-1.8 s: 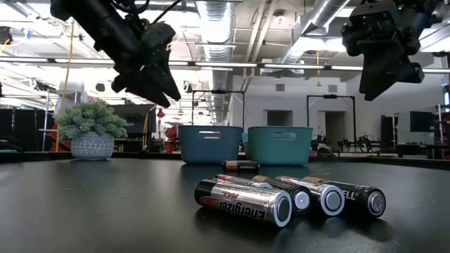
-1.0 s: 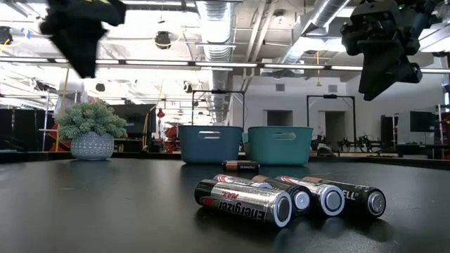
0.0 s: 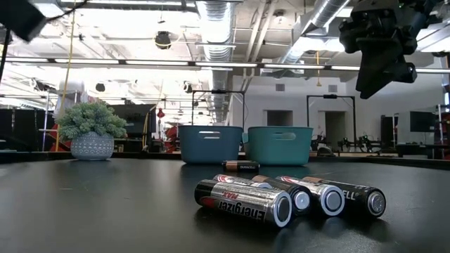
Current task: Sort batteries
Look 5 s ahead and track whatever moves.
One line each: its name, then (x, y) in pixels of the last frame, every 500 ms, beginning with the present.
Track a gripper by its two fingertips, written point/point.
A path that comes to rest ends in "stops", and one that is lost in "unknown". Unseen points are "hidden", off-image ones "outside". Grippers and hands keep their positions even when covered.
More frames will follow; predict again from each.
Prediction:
black and copper battery: hidden hidden hidden hidden hidden hidden hidden (179, 88) (258, 108) hidden hidden
robot's left gripper: outside outside outside outside outside outside outside (184, 90)/(185, 88) (261, 105)/(262, 105) (271, 141)/(272, 142) (272, 139)/(275, 139)
robot's right gripper: (358, 90)/(362, 98) (364, 87)/(368, 95) (364, 87)/(368, 95) (364, 87)/(368, 95) (364, 87)/(368, 95) (369, 96)/(373, 104) (369, 97)/(373, 104) (368, 97)/(373, 104) (356, 100)/(365, 106) stops

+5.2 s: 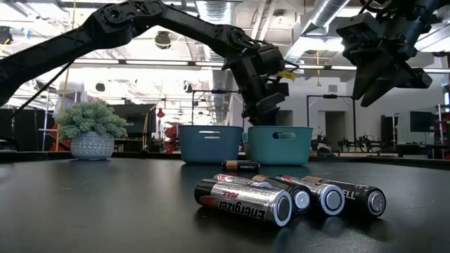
robot's left gripper: (271, 139)/(275, 139) (270, 139)/(275, 140) (253, 90)/(260, 88) (204, 39)/(210, 37) (105, 66)/(99, 61) outside outside outside outside outside outside
robot's right gripper: (353, 99)/(362, 106) (353, 99)/(362, 106) (352, 98)/(361, 105) (352, 98)/(361, 105) (300, 38)/(299, 53) (304, 84)/(306, 94) (354, 81)/(357, 93) outside/(443, 71) outside outside outside

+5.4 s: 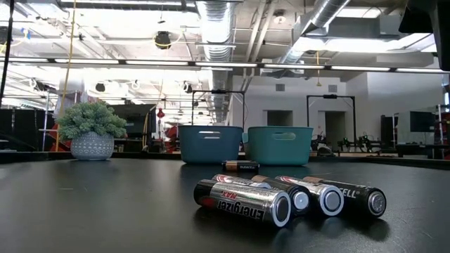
silver battery: hidden hidden hidden hidden hidden (16, 118) (139, 97) (217, 110) hidden hidden hidden
robot's left gripper: outside outside outside outside outside (31, 121)/(31, 119) (150, 97)/(151, 95) (224, 106)/(226, 105) (214, 147)/(216, 147) (212, 148)/(220, 148) (218, 115)/(225, 114)
robot's right gripper: outside outside outside outside outside outside (424, 124)/(424, 134) (352, 99)/(351, 110) (360, 106)/(358, 117) stops

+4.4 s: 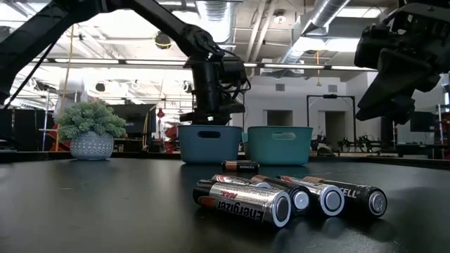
robot's left gripper: (212, 148)/(218, 148) (217, 125)/(225, 124) (211, 90)/(216, 90) (153, 59)/(153, 61) outside outside outside outside outside outside outside
robot's right gripper: (361, 106)/(359, 117) (358, 107)/(356, 118) (357, 107)/(357, 118) (357, 105)/(359, 118) (360, 111)/(363, 124) (363, 114)/(365, 126) (375, 130)/(377, 140) (377, 133)/(379, 142) (379, 136)/(382, 144) stops

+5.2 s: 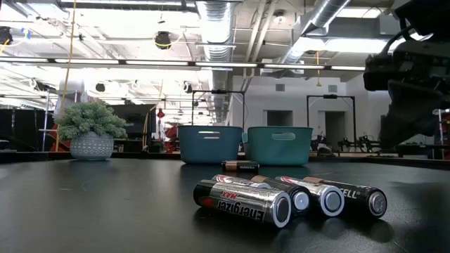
black and copper battery: hidden hidden (137, 86) (235, 75) hidden hidden hidden hidden hidden hidden hidden
robot's left gripper: outside outside (167, 88)/(172, 85) (240, 72)/(243, 70) (278, 121)/(280, 120) (278, 138)/(280, 137) (271, 141)/(277, 140) (253, 122)/(259, 121) (215, 88)/(223, 87) (156, 71)/(166, 71) outside
robot's right gripper: (383, 139)/(384, 147) (387, 143)/(386, 149) (386, 142)/(386, 149) (375, 137)/(377, 145) (367, 137)/(372, 146) (367, 137)/(373, 146) (367, 137)/(372, 146) (367, 137)/(373, 146) (389, 136)/(393, 146) (419, 134)/(419, 145) (426, 134)/(424, 146)

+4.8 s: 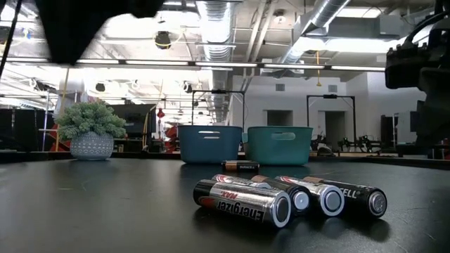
black and copper battery: hidden hidden hidden hidden hidden hidden hidden (177, 72) (228, 97) (266, 116) hidden
silver battery: hidden hidden hidden hidden hidden hidden hidden hidden hidden (43, 178) (89, 175)
robot's left gripper: (51, 65)/(64, 68) outside outside outside outside outside outside (149, 77)/(152, 75) (239, 96)/(240, 95) (271, 140)/(273, 140) (263, 151)/(268, 150)
robot's right gripper: (425, 134)/(424, 145) (426, 135)/(424, 146) (426, 135)/(424, 146) (426, 136)/(424, 146) (426, 136)/(424, 146) (426, 136)/(424, 146) (427, 136)/(424, 146) (405, 137)/(406, 147) (375, 138)/(381, 147) (371, 138)/(379, 148) (371, 138)/(380, 148)

